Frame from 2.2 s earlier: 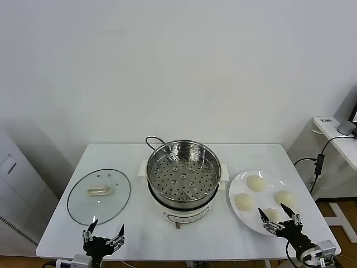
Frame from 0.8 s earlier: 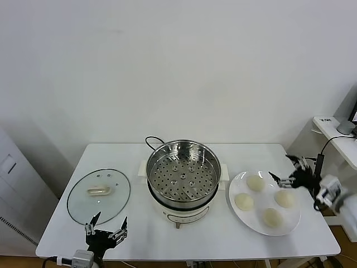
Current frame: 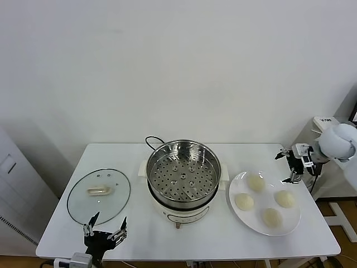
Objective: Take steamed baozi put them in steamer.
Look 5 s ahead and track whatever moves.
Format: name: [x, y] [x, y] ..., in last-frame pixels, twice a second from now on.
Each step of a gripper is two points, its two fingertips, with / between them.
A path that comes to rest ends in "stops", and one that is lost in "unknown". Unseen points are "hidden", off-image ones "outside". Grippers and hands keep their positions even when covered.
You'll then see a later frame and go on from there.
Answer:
white baozi: [255, 183] [255, 183] [255, 183] [256, 183] [257, 183] [254, 162] [234, 154] [210, 152] [186, 150] [180, 153] [179, 157]
robot's right gripper: [275, 164]/[280, 185] [260, 173]/[266, 192] [256, 174]/[262, 193] [256, 175]/[262, 193] [257, 178]/[260, 188] [252, 149]/[256, 160] [216, 128]/[224, 139] [183, 141]/[196, 147] [176, 150]/[189, 152] [175, 155]/[188, 158] [173, 157]/[189, 161]

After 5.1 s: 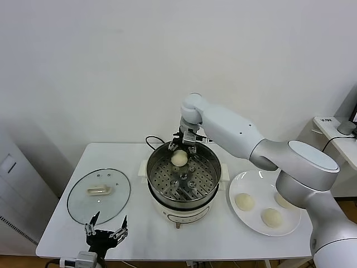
white baozi: [244, 202] [244, 202] [244, 202] [244, 202] [244, 202] [244, 202] [244, 202] [244, 202] [244, 202] [239, 186] [233, 166]
robot's left gripper: [100, 214]/[125, 217] [102, 214]/[127, 217] [105, 213]/[130, 216] [105, 216]/[130, 219] [104, 219]/[129, 222] [103, 222]/[128, 225] [103, 222]/[128, 225] [104, 223]/[128, 226] [104, 223]/[129, 226] [107, 221]/[131, 225] [107, 213]/[132, 216]
robot's right gripper: [172, 157]/[190, 161] [180, 149]/[201, 155] [232, 126]/[245, 145] [255, 155]/[262, 176] [250, 179]/[255, 200] [247, 188]/[252, 208] [245, 193]/[251, 213] [244, 193]/[249, 213] [244, 196]/[248, 211] [250, 189]/[253, 201] [251, 155]/[254, 167]

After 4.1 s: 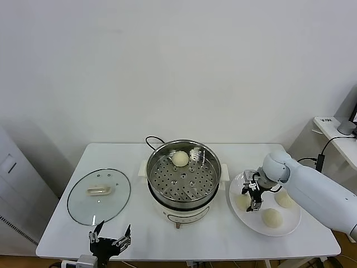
white baozi: [244, 202] [238, 182] [232, 162] [216, 155] [184, 167] [165, 175] [164, 177] stops
robot's left gripper: [104, 223]/[129, 226] [106, 220]/[131, 223] [107, 212]/[132, 215] [108, 207]/[132, 210] [109, 206]/[134, 209] [110, 206]/[134, 209] [111, 207]/[135, 210] [110, 212]/[134, 214] [106, 216]/[131, 218] [106, 221]/[130, 223] [106, 221]/[130, 223]
robot's right gripper: [245, 197]/[248, 210] [253, 183]/[256, 195] [245, 150]/[249, 162] [205, 151]/[207, 163] [175, 166]/[177, 177] [165, 173]/[167, 186] [173, 163]/[176, 183] [231, 134]/[238, 154] [265, 164]/[277, 185] [267, 190]/[279, 211] [270, 197]/[281, 219]

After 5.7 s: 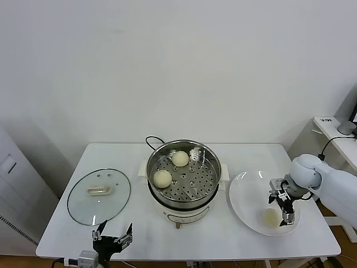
white baozi: [272, 217] [272, 217] [272, 217] [273, 211] [262, 192] [235, 156] [218, 160] [203, 174] [189, 189] [186, 192] [185, 192]
robot's left gripper: [107, 223]/[131, 225] [108, 224]/[131, 226] [108, 224]/[132, 226] [109, 223]/[133, 226] [108, 218]/[132, 220] [104, 214]/[128, 217] [105, 212]/[129, 215] stops
robot's right gripper: [272, 205]/[281, 227] [269, 208]/[278, 230] [270, 209]/[277, 228] [271, 210]/[275, 223] [267, 182]/[271, 194] [229, 146]/[235, 157] [197, 164]/[211, 171] [188, 188]/[203, 188] [181, 194]/[195, 192] [177, 194]/[196, 193] [182, 169]/[205, 175]

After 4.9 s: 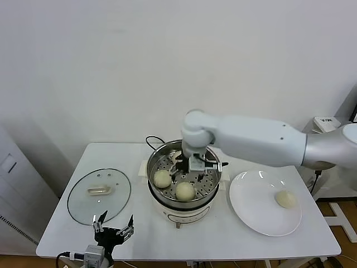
white baozi: [285, 199] [285, 199] [285, 199] [285, 199] [285, 199] [285, 199] [285, 199] [285, 199] [285, 199] [284, 190] [261, 163]
robot's left gripper: [107, 213]/[131, 216] [110, 211]/[134, 215] [112, 214]/[136, 217] [110, 219]/[134, 222] [110, 222]/[134, 224] [110, 222]/[134, 224] [111, 222]/[134, 225] [111, 223]/[134, 226] [111, 223]/[135, 226] [114, 221]/[137, 224] [112, 214]/[136, 217]
robot's right gripper: [178, 178]/[201, 181] [227, 130]/[242, 149] [273, 133]/[280, 153] [277, 161]/[284, 180] [276, 179]/[283, 198] [278, 185]/[285, 204] [282, 188]/[289, 208] [282, 191]/[289, 210] [283, 194]/[288, 208] [284, 187]/[287, 198] [259, 156]/[261, 167]

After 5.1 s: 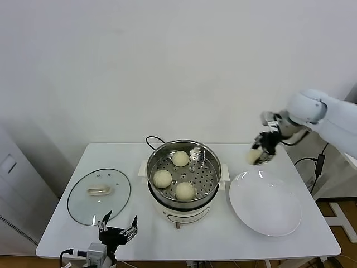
white baozi: [255, 156] [217, 155] [197, 163] [199, 166] [203, 169] stops
robot's left gripper: [112, 213]/[135, 217] [113, 211]/[136, 214] [112, 210]/[136, 214] [113, 210]/[136, 214] [112, 211]/[136, 214] [106, 213]/[130, 215] [105, 204]/[129, 205] [100, 196]/[125, 196] [86, 177]/[110, 183] [91, 171]/[100, 185] [91, 176]/[94, 191]
robot's right gripper: [250, 153]/[252, 164] [217, 153]/[219, 164] [200, 161]/[201, 172] [203, 164]/[204, 175] [204, 160]/[206, 178] [200, 143]/[199, 163] [206, 110]/[195, 127] [245, 121]/[228, 126] [261, 166]/[244, 164] [270, 180]/[253, 177] [274, 186]/[257, 183]

